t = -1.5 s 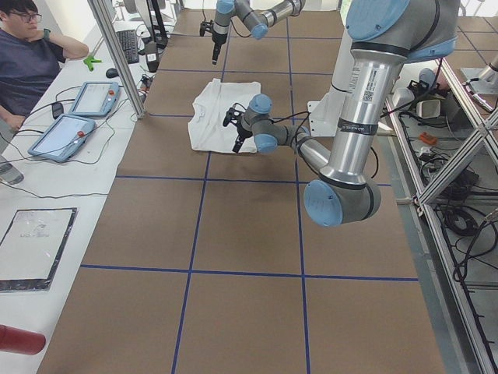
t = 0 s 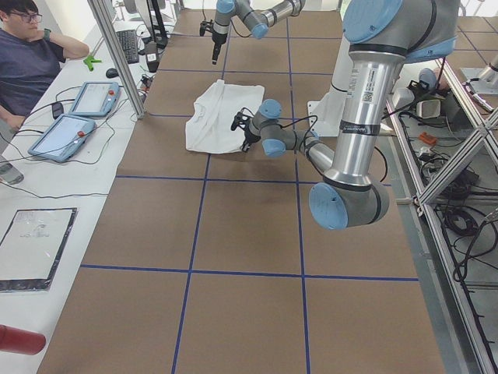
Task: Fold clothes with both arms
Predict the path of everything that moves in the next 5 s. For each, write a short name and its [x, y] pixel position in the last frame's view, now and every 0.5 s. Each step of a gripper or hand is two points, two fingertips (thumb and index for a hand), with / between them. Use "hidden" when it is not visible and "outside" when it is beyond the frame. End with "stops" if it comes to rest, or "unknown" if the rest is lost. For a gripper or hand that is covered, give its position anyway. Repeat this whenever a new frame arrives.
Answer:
white cloth garment: [223, 119] [213, 126] [204, 134] [198, 139] [198, 139] [198, 139] [198, 139] [198, 139] [200, 136] [203, 134] [229, 115]
human hand on the right: [29, 39]/[27, 34] [29, 39]/[28, 35] [29, 40]/[28, 35] [30, 40]/[28, 35] [29, 40]/[28, 35] [29, 40]/[28, 35] [29, 39]/[28, 35] [30, 38]/[29, 34] [28, 35]/[23, 26] [25, 32]/[18, 19] [47, 28]/[41, 21]
robot's left gripper: [238, 151]/[238, 150] [182, 160]/[182, 160] [150, 153]/[152, 151] [155, 154]/[165, 145] [163, 156]/[175, 144] [166, 157]/[177, 145] [167, 160]/[178, 147] stops
robot's right gripper: [214, 64]/[217, 54] [215, 66]/[218, 56] [217, 69]/[221, 60] [221, 87]/[230, 80] [222, 105]/[233, 99] [225, 112]/[234, 107] [226, 112]/[234, 108] [229, 112]/[234, 109] [231, 108]/[232, 108] [241, 91]/[241, 91] [265, 89]/[265, 89]

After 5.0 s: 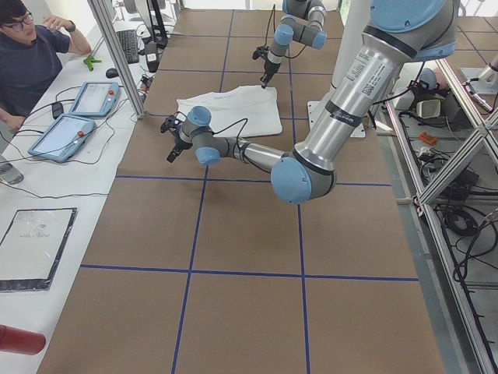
human hand on the right: [48, 28]/[43, 21] [41, 29]/[36, 21] [33, 29]/[29, 22] [28, 30]/[24, 22] [28, 30]/[24, 22] [28, 30]/[24, 22] [28, 30]/[24, 21] stops
robot's right gripper: [266, 90]/[266, 89] [263, 90]/[266, 85] [236, 92]/[245, 82] [217, 106]/[226, 95] [217, 109]/[225, 97] [223, 105]/[228, 91] [226, 94]/[228, 79] [223, 78]/[223, 63] [229, 74]/[232, 61] [247, 92]/[252, 80] [257, 102]/[262, 88]

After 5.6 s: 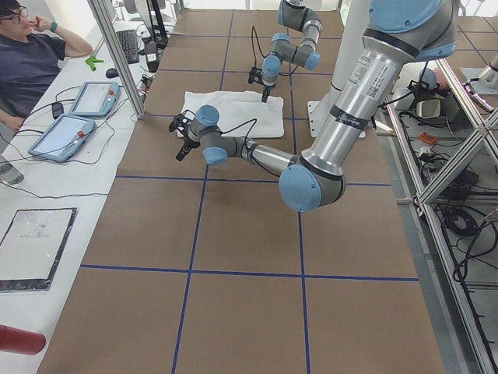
robot's left gripper: [179, 159]/[190, 145] [180, 159]/[190, 145] [188, 151]/[199, 137] [227, 143]/[236, 127] [260, 139]/[264, 123] [273, 135]/[274, 120] [275, 136]/[277, 124] [275, 139]/[276, 127] [279, 138]/[279, 129] [279, 133]/[279, 132] [278, 129]/[278, 129]
robot's right gripper: [265, 100]/[269, 86] [267, 92]/[270, 76] [265, 79]/[267, 65] [264, 74]/[267, 64] [266, 74]/[270, 68] [269, 75]/[273, 70] [269, 75]/[273, 70] [269, 76]/[273, 70] [269, 76]/[273, 70] [269, 76]/[273, 71] [270, 78]/[277, 74]

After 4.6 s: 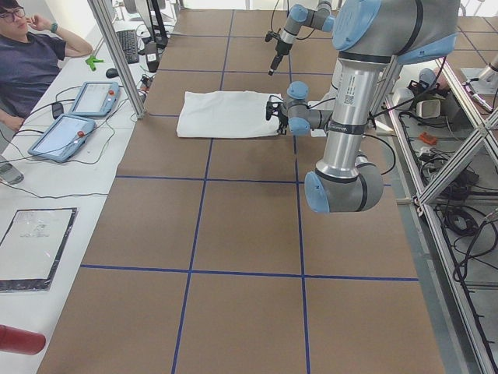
robot's left gripper: [279, 132]/[279, 132] [278, 129]/[278, 128] [278, 127]/[278, 127] [279, 128]/[279, 127] [278, 128]/[278, 127] [278, 127]/[278, 127] [278, 128]/[278, 127] [277, 128]/[277, 127] [277, 128]/[278, 127] [278, 127]/[278, 126] [281, 117]/[281, 117]
robot's right gripper: [270, 76]/[273, 71] [271, 81]/[279, 78] [272, 94]/[281, 89] [272, 95]/[280, 91] [271, 97]/[280, 92] [271, 99]/[280, 95] [271, 102]/[280, 97] [273, 103]/[281, 98] [274, 103]/[279, 100] [276, 102]/[277, 101] [278, 92]/[279, 91]

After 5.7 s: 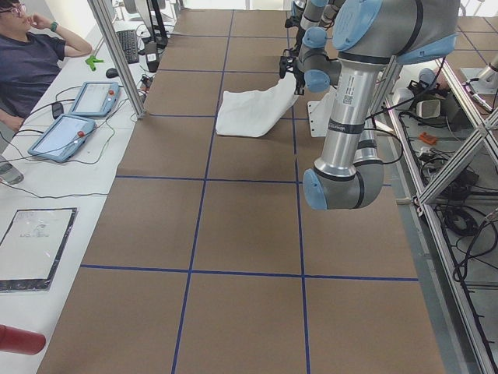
white cloth garment: [254, 109] [250, 111] [247, 112] [243, 113] [240, 114] stops
robot's left gripper: [296, 94]/[296, 93] [275, 95]/[275, 94] [241, 103]/[241, 103] [223, 115]/[223, 115] [219, 121]/[219, 118] [210, 126]/[217, 114] [209, 127]/[217, 114] [209, 128]/[217, 115] stops
robot's right gripper: [292, 67]/[293, 66] [272, 67]/[273, 66] [250, 75]/[251, 75] [234, 86]/[235, 86] [228, 90]/[229, 90] [226, 95]/[236, 90] [223, 103]/[234, 96] [207, 97]/[219, 91] [214, 102]/[224, 97] [217, 101]/[225, 97] [220, 95]/[220, 95]

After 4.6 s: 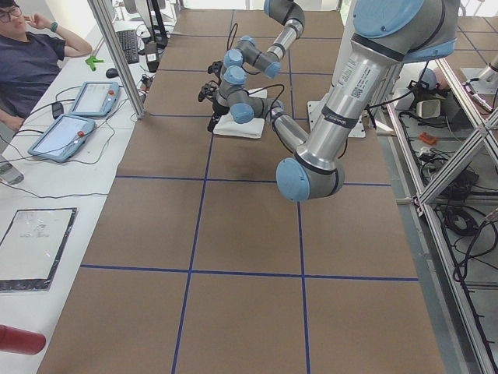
human hand on the left: [24, 122]/[19, 131] [24, 122]/[19, 131] [24, 122]/[19, 131] [24, 122]/[19, 131] [24, 122]/[19, 131] [24, 122]/[19, 131] [24, 122]/[19, 131] [24, 122]/[19, 131] [28, 111]/[25, 119] [33, 94]/[34, 102] [62, 74]/[68, 79]
robot's left gripper: [210, 131]/[218, 118] [211, 131]/[218, 118] [211, 130]/[219, 117] [212, 130]/[219, 117] [212, 132]/[219, 118] [212, 131]/[220, 118] [213, 131]/[220, 118] [214, 129]/[222, 115] [225, 131]/[234, 118] [217, 156]/[232, 144] [216, 199]/[229, 181]
robot's right gripper: [218, 100]/[223, 97] [221, 94]/[221, 94] [220, 94]/[222, 92] [218, 96]/[227, 88] [232, 110]/[241, 100] [222, 111]/[231, 101] [205, 100]/[214, 91] [201, 88]/[209, 78] [214, 55]/[217, 44] [232, 22]/[231, 12] [255, 7]/outside

